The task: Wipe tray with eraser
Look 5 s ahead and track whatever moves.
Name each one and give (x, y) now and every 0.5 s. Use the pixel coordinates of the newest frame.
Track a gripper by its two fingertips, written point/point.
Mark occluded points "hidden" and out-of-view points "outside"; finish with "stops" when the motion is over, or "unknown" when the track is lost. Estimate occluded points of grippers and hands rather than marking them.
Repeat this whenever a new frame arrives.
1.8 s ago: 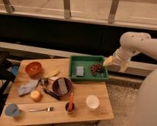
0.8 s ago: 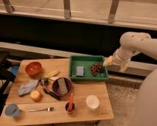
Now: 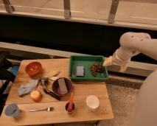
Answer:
robot's right gripper: (106, 65)/(124, 69) (100, 69)/(118, 69) (84, 75)/(102, 70) (72, 81)/(88, 73) (71, 81)/(87, 73) (66, 79)/(80, 73) (66, 79)/(80, 74) (64, 82)/(77, 76) (61, 84)/(75, 78) (59, 86)/(72, 81) (59, 87)/(72, 81)

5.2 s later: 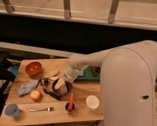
gray rectangular eraser: (63, 86) (63, 86) (63, 86) (63, 86) (64, 86) (62, 87) (60, 88) (65, 78) (70, 68) (75, 64) (81, 62)
robot's right gripper: (58, 87)/(71, 81) (57, 88)/(69, 82) (56, 89)/(69, 83) (58, 88)/(70, 83) (58, 89)/(70, 84) (59, 90)/(66, 87) (62, 88)/(63, 87) (64, 81)/(65, 81) (72, 71)/(73, 71) (76, 65)/(77, 65) (81, 63)/(82, 63)

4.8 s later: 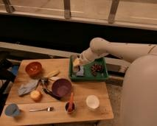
gray rectangular eraser: (76, 64) (88, 59) (90, 61) (89, 62) (88, 64) (86, 65) (87, 68) (91, 65) (85, 63) (86, 64) (87, 64)
robot's right gripper: (78, 65)/(79, 65) (89, 60)/(90, 60) (93, 62)/(94, 62) (93, 62)/(93, 62) (93, 66)/(93, 67) (89, 66)/(90, 67) (87, 69)/(88, 69) (93, 67)/(94, 67) (88, 64)/(89, 64) (90, 67)/(91, 67) (95, 67)/(96, 67)

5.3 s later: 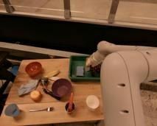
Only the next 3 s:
gray rectangular eraser: (88, 64) (86, 66) (85, 66) (84, 65) (86, 66) (89, 67) (88, 66)
robot's right gripper: (92, 65)/(93, 65) (88, 66)/(89, 66) (95, 66)/(96, 66) (89, 64)/(90, 64) (86, 66)/(87, 67) (93, 68)/(94, 68) (88, 67)/(89, 67)

